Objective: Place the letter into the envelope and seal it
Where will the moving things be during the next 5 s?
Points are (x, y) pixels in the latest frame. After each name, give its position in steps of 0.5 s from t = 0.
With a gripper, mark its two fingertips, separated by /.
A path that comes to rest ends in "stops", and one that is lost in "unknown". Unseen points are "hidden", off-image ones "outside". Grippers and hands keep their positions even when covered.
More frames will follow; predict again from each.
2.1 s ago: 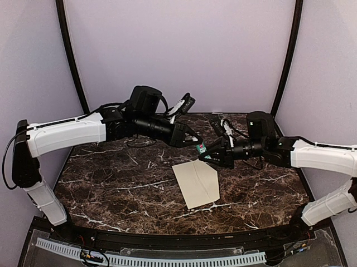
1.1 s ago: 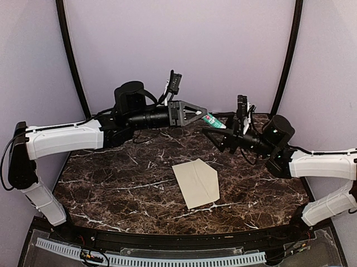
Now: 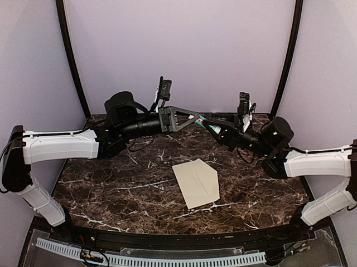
green and white glue stick: (208, 125) (206, 125) (206, 125) (205, 127) (203, 131) (209, 140) (215, 146) (219, 150) (220, 151) (218, 153) (214, 158)
small white cap: (192, 117) (191, 117) (191, 117) (190, 118) (189, 121) (163, 129) hidden hidden hidden (135, 189) (135, 189)
robot's left gripper: (197, 117)/(198, 116) (197, 116)/(198, 115) (196, 117)/(199, 115) (196, 116)/(198, 115) (193, 117)/(196, 116) (167, 116)/(170, 114) (139, 168)/(143, 168) (135, 185)/(139, 185) (130, 185)/(142, 185) (161, 154)/(171, 160) (195, 150)/(199, 166)
robot's right gripper: (204, 122)/(205, 116) (201, 123)/(202, 118) (200, 123)/(201, 120) (199, 126)/(199, 123) (198, 129)/(199, 126) (205, 146)/(206, 143) (209, 146)/(211, 145) (214, 150)/(217, 148) (215, 148)/(218, 147) (213, 151)/(216, 150) (209, 161)/(211, 161)

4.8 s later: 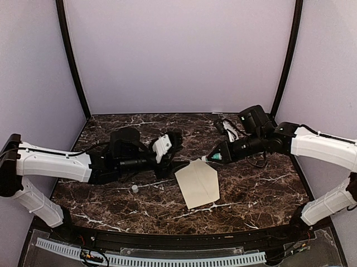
green and white glue stick: (214, 157) (214, 160) (214, 157) (215, 153) (217, 151) (219, 148) (218, 145) (219, 144) (219, 138) (218, 132) (216, 132)
robot's left gripper: (182, 148)/(188, 163) (207, 154)/(209, 169) (211, 159)/(212, 165) (210, 154)/(212, 159) (216, 152)/(218, 157) (219, 152)/(220, 157) (220, 149)/(221, 153) (221, 148)/(222, 153) (222, 146)/(223, 150) (220, 135)/(223, 139) (217, 134)/(220, 137)
robot's right gripper: (209, 158)/(212, 158) (207, 163)/(210, 162) (207, 161)/(209, 161) (211, 143)/(221, 141) (220, 134)/(225, 128) (218, 137)/(221, 132) (218, 137)/(220, 134) (219, 135)/(220, 132) (219, 131)/(221, 129) (218, 119)/(221, 119) (217, 119)/(221, 120)

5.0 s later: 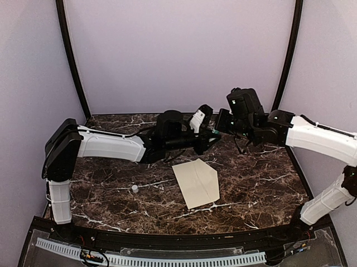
green and white glue stick: (215, 132) (216, 131) (218, 135) (219, 140) (218, 142) (218, 142) (215, 147) (204, 157) (196, 170) (197, 173) (200, 178)
robot's left gripper: (217, 134)/(220, 137) (217, 135)/(219, 139) (214, 138)/(216, 144) (215, 141)/(216, 147) (215, 142)/(216, 148) (215, 142)/(216, 148) (184, 153)/(189, 162) (183, 160)/(184, 161) (188, 169)/(188, 170) stops
robot's right gripper: (217, 119)/(221, 120) (222, 120)/(238, 123) (220, 137)/(230, 140) (215, 141)/(222, 143) (214, 143)/(218, 144) (214, 144)/(217, 144) (215, 146)/(218, 147) (200, 162)/(204, 161) (195, 172)/(199, 171) (195, 175)/(199, 174) (199, 185)/(203, 184)

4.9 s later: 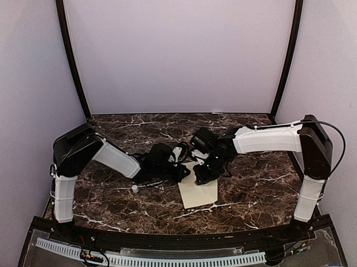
green and white glue stick: (200, 178) (200, 180) (196, 170) (199, 176) (200, 179) (198, 171) (202, 180) (199, 177) (198, 173) (201, 177) (202, 180)
robot's right gripper: (198, 184)/(202, 182) (200, 186)/(204, 184) (196, 175)/(199, 173) (202, 185)/(206, 184) (199, 183)/(202, 181) (196, 174)/(200, 173) (202, 187)/(205, 185) (198, 184)/(202, 182) (196, 175)/(199, 174) (201, 186)/(205, 184) (201, 188)/(204, 186)

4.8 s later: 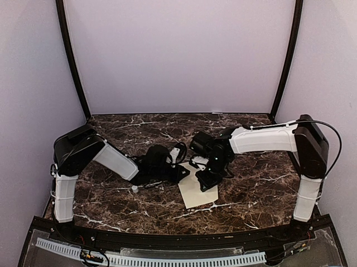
cream paper envelope: (196, 183) (196, 183) (196, 182) (196, 182) (195, 180) (195, 180) (195, 180) (195, 180) (194, 180) (193, 181) (189, 183)
green and white glue stick: (204, 184) (198, 173) (196, 166) (205, 163) (223, 166) (229, 175) (229, 178) (229, 180) stops
robot's left gripper: (189, 173)/(189, 173) (189, 173)/(189, 173) (189, 173)/(189, 174) (188, 172)/(188, 172) (187, 166)/(187, 166) (185, 157)/(187, 158) (175, 168)/(177, 169) (167, 176)/(169, 177) (169, 178)/(171, 178) (174, 176)/(175, 176) (175, 175)/(177, 175)
robot's right gripper: (203, 190)/(206, 189) (197, 178)/(201, 177) (193, 170)/(196, 169) (198, 160)/(202, 159) (224, 168)/(228, 167) (228, 172)/(231, 171) (226, 177)/(233, 176) (220, 164)/(227, 162) (213, 172)/(216, 171) (207, 174)/(209, 172) (200, 181)/(202, 179)

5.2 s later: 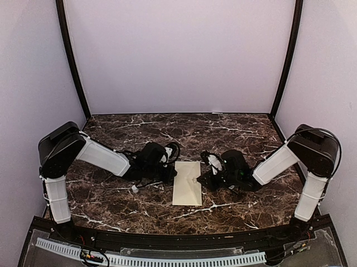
robot's left gripper: (175, 174)/(177, 174) (177, 173)/(178, 174) (189, 172)/(190, 173) (193, 183)/(195, 184) (194, 183)/(195, 184) (193, 183)/(194, 183) (192, 181)/(193, 182) (193, 181)/(193, 182) (193, 181)/(194, 182) (190, 181)/(191, 182) (183, 186)/(184, 187)
robot's right gripper: (197, 180)/(199, 178) (192, 180)/(192, 180) (194, 181)/(194, 181) (194, 181)/(194, 181) (197, 180)/(197, 180) (200, 174)/(200, 174) (201, 178)/(201, 178) (196, 186)/(196, 186) (197, 183)/(197, 183) (197, 181)/(197, 181) (197, 179)/(197, 179)

